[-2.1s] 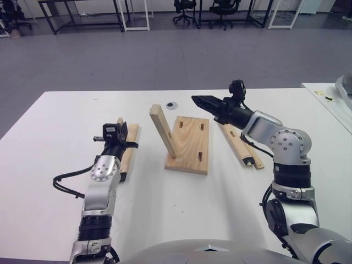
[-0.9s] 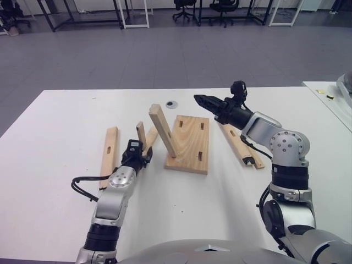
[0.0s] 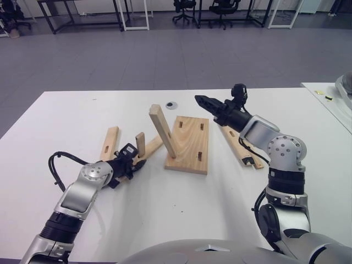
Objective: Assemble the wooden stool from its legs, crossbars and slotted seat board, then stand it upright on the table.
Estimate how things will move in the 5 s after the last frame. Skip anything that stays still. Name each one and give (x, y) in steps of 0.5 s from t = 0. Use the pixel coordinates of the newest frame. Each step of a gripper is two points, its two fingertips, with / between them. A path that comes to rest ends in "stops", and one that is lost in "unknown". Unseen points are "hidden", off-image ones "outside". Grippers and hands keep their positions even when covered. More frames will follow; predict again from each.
slotted wooden seat board: (189, 144) (189, 144) (189, 144) (190, 144) (191, 144) (191, 144) (191, 144) (191, 144) (191, 144) (198, 141) (201, 136)
plain wooden stool leg: (164, 131) (164, 131) (164, 131) (165, 132) (167, 133) (168, 134) (168, 134) (168, 134) (168, 134) (178, 131) (185, 127)
black-tipped wooden stool leg: (140, 157) (126, 111) (162, 72) (164, 73) (167, 73) (171, 63) (203, 45) (227, 65) (229, 80) (234, 84) (239, 102)
short wooden crossbar: (141, 145) (113, 92) (139, 54) (141, 55) (143, 56) (145, 50) (175, 46) (199, 73) (201, 88) (206, 93) (212, 107)
left gripper: (133, 153)/(146, 160) (120, 108)/(135, 111) (152, 70)/(169, 79) (153, 71)/(171, 80) (155, 72)/(173, 82) (156, 64)/(175, 74) (126, 73)/(149, 82) (132, 126)/(150, 139) (162, 157)/(174, 175) (178, 151)/(190, 169) (183, 138)/(198, 152)
right gripper: (195, 96)/(205, 97) (197, 93)/(207, 94) (180, 37)/(195, 42) (181, 34)/(195, 38) (182, 31)/(195, 33) (185, 17)/(194, 16) (216, 7)/(225, 5) (236, 32)/(247, 30) (238, 46)/(249, 44) (241, 50)/(253, 47) (247, 72)/(257, 69)

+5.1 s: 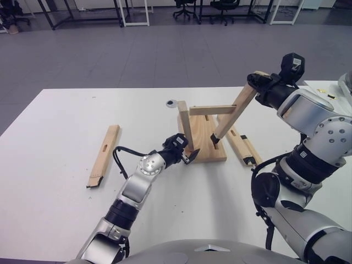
slotted wooden seat board: (201, 135) (200, 135) (200, 135) (200, 135) (199, 135) (197, 135) (193, 134) (190, 133) (188, 133) (185, 133) (184, 133)
plain wooden stool leg: (186, 126) (184, 125) (183, 125) (182, 124) (182, 124) (182, 124) (182, 125) (179, 125) (178, 124) (177, 125) (176, 126)
black-tipped wooden stool leg: (240, 107) (239, 110) (238, 114) (237, 115) (236, 114) (235, 115) (232, 115) (227, 114) (224, 111) (222, 110) (220, 111)
short wooden crossbar: (213, 110) (212, 113) (211, 117) (210, 118) (209, 118) (208, 120) (206, 122) (203, 122) (201, 120) stops
left gripper: (184, 135)/(200, 148) (181, 134)/(197, 148) (179, 133)/(194, 148) (177, 133)/(192, 147) (177, 133)/(192, 147) (176, 133)/(191, 148) (175, 134)/(191, 148) (176, 134)/(192, 148) stops
right gripper: (247, 77)/(257, 74) (247, 81)/(257, 78) (246, 85)/(256, 83) (245, 86)/(255, 84) (244, 86)/(254, 84) (243, 88)/(253, 87) (239, 90)/(249, 90) (231, 91)/(242, 90) (226, 88)/(237, 86) (223, 88)/(234, 85) (222, 89)/(233, 86)

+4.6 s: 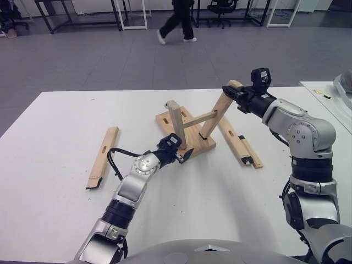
slotted wooden seat board: (185, 133) (184, 133) (183, 133) (183, 132) (183, 131) (183, 131) (182, 131) (178, 133) (173, 136) (180, 133) (190, 126)
plain wooden stool leg: (177, 125) (175, 126) (174, 126) (174, 125) (174, 124) (174, 124) (173, 124) (162, 124) (147, 125) (153, 127) (167, 125)
black-tipped wooden stool leg: (221, 109) (220, 111) (219, 112) (219, 110) (218, 109) (218, 109) (218, 108) (211, 113) (202, 122) (204, 116) (209, 101)
short wooden crossbar: (199, 119) (198, 121) (196, 122) (197, 120) (197, 119) (197, 119) (196, 119) (187, 122) (175, 128) (180, 126) (189, 118)
left gripper: (177, 135)/(194, 148) (177, 134)/(194, 148) (175, 135)/(192, 147) (175, 135)/(192, 148) (175, 136)/(192, 149) (175, 136)/(192, 150) (173, 139)/(188, 153) (159, 142)/(172, 158) (133, 133)/(149, 146) (129, 124)/(153, 133) (152, 130)/(173, 140)
right gripper: (223, 87)/(233, 85) (222, 90)/(233, 87) (212, 113)/(228, 108) (192, 93)/(211, 76) (176, 85)/(196, 61) (181, 104)/(197, 86) (203, 91)/(221, 77) (222, 98)/(238, 87) (215, 110)/(230, 101) (221, 105)/(242, 104) (211, 102)/(232, 101)

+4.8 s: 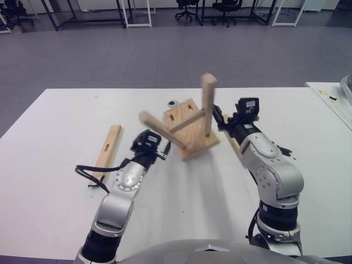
slotted wooden seat board: (191, 128) (188, 122) (184, 117) (181, 111) (184, 115) (188, 119) (189, 117) (195, 119) (224, 130) stops
plain wooden stool leg: (162, 130) (174, 119) (186, 108) (199, 97) (207, 100) (216, 103) (217, 98) (227, 100) (259, 90) stops
black-tipped wooden stool leg: (208, 104) (209, 96) (210, 87) (211, 78) (212, 80) (213, 81) (210, 79) (215, 78) (219, 81) stops
short wooden crossbar: (186, 122) (193, 112) (199, 102) (206, 93) (209, 93) (213, 92) (212, 90) (220, 91) (238, 89) stops
black-tipped wooden stool leg: (235, 140) (235, 140) (235, 140) (235, 140) (235, 140) (235, 140) (236, 140) (240, 140) (249, 138) stops
left gripper: (149, 130)/(171, 141) (156, 129)/(177, 140) (164, 128)/(184, 139) (171, 128)/(191, 139) (171, 128)/(191, 139) (171, 128)/(191, 139) (170, 130)/(190, 141) (171, 131)/(190, 142) (170, 132)/(190, 143) (173, 135)/(192, 146) (171, 136)/(191, 147)
right gripper: (214, 105)/(236, 104) (206, 98)/(226, 96) (199, 90)/(217, 87) (191, 83)/(207, 79) (203, 92)/(216, 84) (216, 101)/(224, 90) (196, 61)/(201, 46) (210, 73)/(221, 68) (214, 74)/(224, 67) (203, 137)/(211, 132) (200, 143)/(206, 137)

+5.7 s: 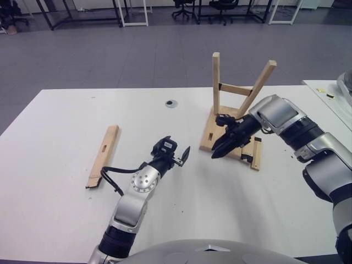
slotted wooden seat board: (224, 132) (224, 132) (225, 140) (226, 142) stops
plain wooden stool leg: (256, 90) (257, 90) (255, 95) stops
black-tipped wooden stool leg: (216, 83) (217, 83) (213, 89) (212, 92) stops
short wooden crossbar: (235, 90) (236, 90) (234, 96) stops
black-tipped short wooden crossbar: (256, 153) (256, 153) (260, 155) (261, 155) (263, 155) (267, 153) (271, 151) (284, 127) (249, 11) (194, 57) (181, 61)
left gripper: (171, 136)/(190, 146) (171, 136)/(190, 146) (172, 136)/(191, 146) (166, 136)/(186, 146) (161, 135)/(181, 145) (163, 135)/(182, 145) (164, 135)/(184, 145) (145, 124)/(167, 131) (173, 38)/(196, 34) (178, 35)/(192, 30) (166, 37)/(177, 36)
right gripper: (212, 158)/(212, 149) (205, 146)/(210, 136) (211, 160)/(211, 150) (234, 146)/(237, 136) (254, 137)/(260, 127) (260, 146)/(266, 137) (266, 155)/(272, 146) (283, 130)/(290, 124) (240, 3)/(257, 0) (193, 68)/(202, 59) (190, 73)/(200, 64)

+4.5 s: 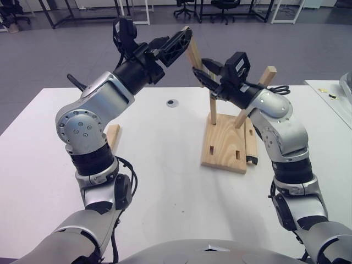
black-tipped short wooden crossbar: (194, 57) (181, 61) (168, 65) (122, 101) (99, 119) (96, 127) (97, 131) (97, 134) (99, 136) stops
left gripper: (178, 35)/(192, 30) (166, 37)/(177, 36) (154, 40)/(162, 43) (114, 82)/(120, 86) (93, 104)/(98, 106) (90, 113)/(95, 115) (91, 116)/(96, 118) (91, 119)/(96, 122) (94, 121)/(99, 123) (94, 124)/(100, 126) (96, 134)/(104, 135)
right gripper: (193, 68)/(202, 59) (190, 73)/(200, 64) (188, 78)/(199, 68) (207, 74)/(220, 67) (215, 80)/(228, 73) (218, 83)/(231, 77) (218, 83)/(231, 77) (217, 83)/(230, 78) (217, 84)/(230, 78) (216, 85)/(229, 79) (214, 85)/(228, 79)

